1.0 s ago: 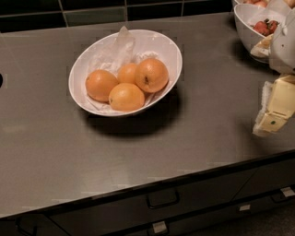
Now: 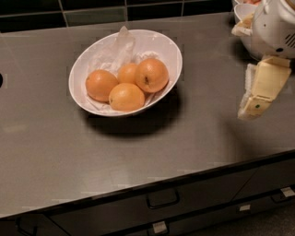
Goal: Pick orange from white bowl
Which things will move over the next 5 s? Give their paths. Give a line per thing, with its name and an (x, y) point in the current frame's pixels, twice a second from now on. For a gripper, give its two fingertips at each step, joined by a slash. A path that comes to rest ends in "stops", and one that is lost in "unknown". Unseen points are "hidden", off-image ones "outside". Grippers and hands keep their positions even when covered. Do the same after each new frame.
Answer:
robot gripper: (244, 117)/(234, 32) (229, 112)/(215, 28) (221, 107)/(206, 24) (208, 103)/(190, 22) (196, 99)/(175, 21) (182, 95)/(160, 21) (167, 90)/(143, 25) (165, 90)/(142, 27) (163, 91)/(142, 31) (162, 93)/(143, 39) (160, 94)/(143, 44)

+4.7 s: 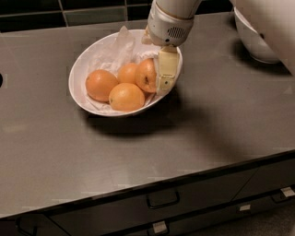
robot gripper: (161, 94)/(144, 42) (159, 94)/(143, 45) (157, 94)/(142, 47) (155, 92)/(140, 48) (153, 91)/(139, 49) (153, 93)/(141, 53) (153, 94)/(142, 57) (153, 95)/(144, 59) (153, 96)/(144, 60) (152, 96)/(144, 61) (152, 95)/(145, 62)

